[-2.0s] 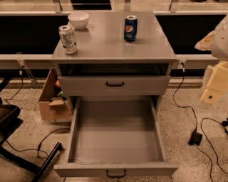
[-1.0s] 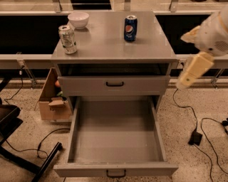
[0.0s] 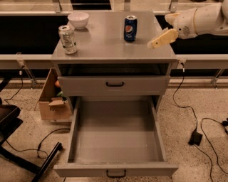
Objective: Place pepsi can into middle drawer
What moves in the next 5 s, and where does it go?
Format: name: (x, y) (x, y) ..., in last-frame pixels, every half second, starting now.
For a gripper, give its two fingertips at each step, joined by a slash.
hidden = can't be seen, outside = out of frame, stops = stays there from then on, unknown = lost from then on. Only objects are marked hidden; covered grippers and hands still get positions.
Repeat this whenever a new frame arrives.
blue pepsi can: (131, 28) (131, 28) (131, 28) (131, 28) (131, 28) (130, 28) (128, 28) (131, 26) (140, 19) (149, 17) (159, 23)
robot gripper: (149, 46)/(166, 17) (146, 44)/(163, 18) (134, 40)/(154, 19) (125, 34)/(148, 17) (119, 32)/(144, 19) (118, 28)/(133, 20) (119, 27)/(129, 21) (122, 25)/(132, 19) (131, 18)/(142, 11) (139, 16)/(153, 7) (147, 22)/(165, 11)

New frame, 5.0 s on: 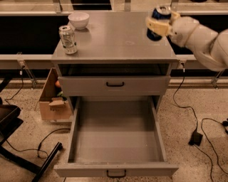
blue pepsi can: (159, 23) (157, 57) (154, 81) (148, 85) (134, 97) (120, 112) (111, 123) (106, 127) (103, 130) (103, 133) (103, 133)
robot gripper: (147, 22)/(165, 11) (147, 59)/(163, 47) (145, 83)/(159, 71) (139, 87)/(153, 74) (126, 100)/(138, 87) (112, 115)/(122, 102) (104, 127)/(114, 114) (100, 130)/(108, 118) (97, 134)/(105, 121) (97, 137)/(105, 124) (97, 137)/(105, 124)

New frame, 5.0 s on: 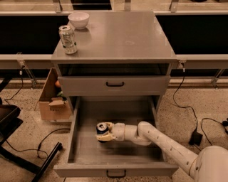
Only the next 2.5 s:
blue pepsi can: (103, 133) (102, 132) (103, 136) (103, 139) stops
robot gripper: (97, 137)/(105, 124) (96, 137)/(104, 124) (96, 141)/(103, 120) (98, 145)/(103, 117) (102, 145)/(105, 114) (110, 151)/(109, 121)

